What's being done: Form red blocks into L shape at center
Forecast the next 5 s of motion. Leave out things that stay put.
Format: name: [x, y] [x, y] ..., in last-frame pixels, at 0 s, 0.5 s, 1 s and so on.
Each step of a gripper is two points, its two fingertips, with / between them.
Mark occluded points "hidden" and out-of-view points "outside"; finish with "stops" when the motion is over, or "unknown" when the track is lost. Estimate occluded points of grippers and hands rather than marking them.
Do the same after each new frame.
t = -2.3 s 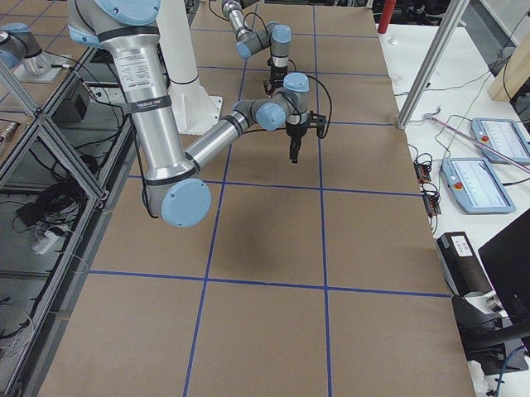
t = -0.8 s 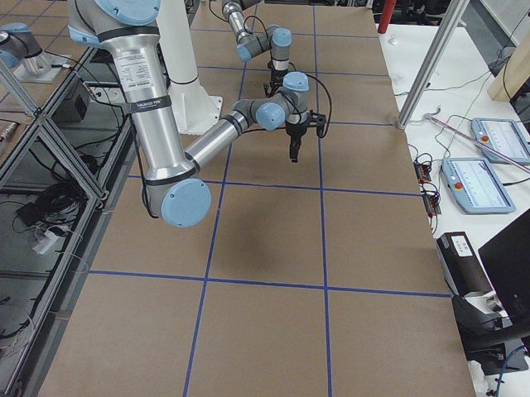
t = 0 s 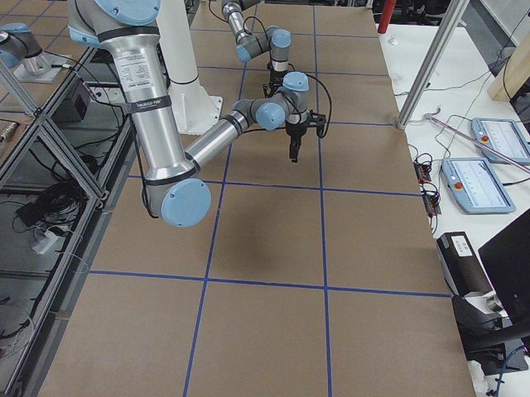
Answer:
robot's left gripper: [270, 105]/[280, 105] [269, 105]/[280, 105] [269, 105]/[280, 105] [270, 105]/[280, 105] [270, 105]/[280, 105] [270, 105]/[280, 105] [269, 105]/[280, 105] [267, 104]/[284, 104] [265, 96]/[283, 96] [258, 70]/[274, 74] [271, 44]/[281, 49]
robot's right gripper: [298, 145]/[295, 161] [298, 145]/[295, 161] [298, 145]/[295, 161] [298, 145]/[295, 161] [298, 145]/[295, 161] [298, 145]/[295, 161] [298, 145]/[295, 161] [298, 145]/[295, 161] [298, 145]/[295, 161] [303, 147]/[299, 164] [310, 163]/[308, 183]

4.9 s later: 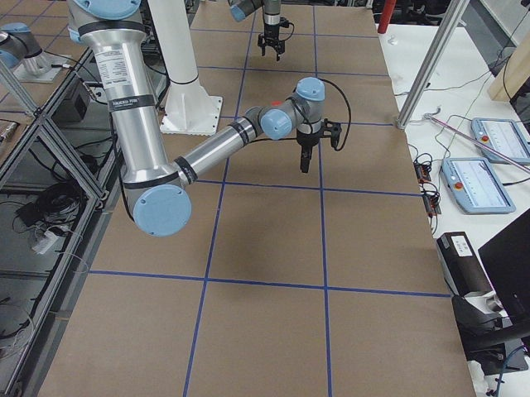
robot's left gripper: [267, 49]/[279, 54] [282, 21]/[286, 28] [287, 7]/[287, 13] [288, 4]/[287, 9] outside/[288, 5] outside stops
robot's right gripper: [310, 158]/[307, 177] [310, 189]/[311, 211] [314, 216]/[318, 243] [318, 224]/[323, 251] [315, 227]/[320, 255] [313, 234]/[317, 263] [310, 240]/[314, 269] [308, 245]/[312, 273] [307, 246]/[311, 275] [300, 248]/[303, 277] [299, 250]/[301, 279]

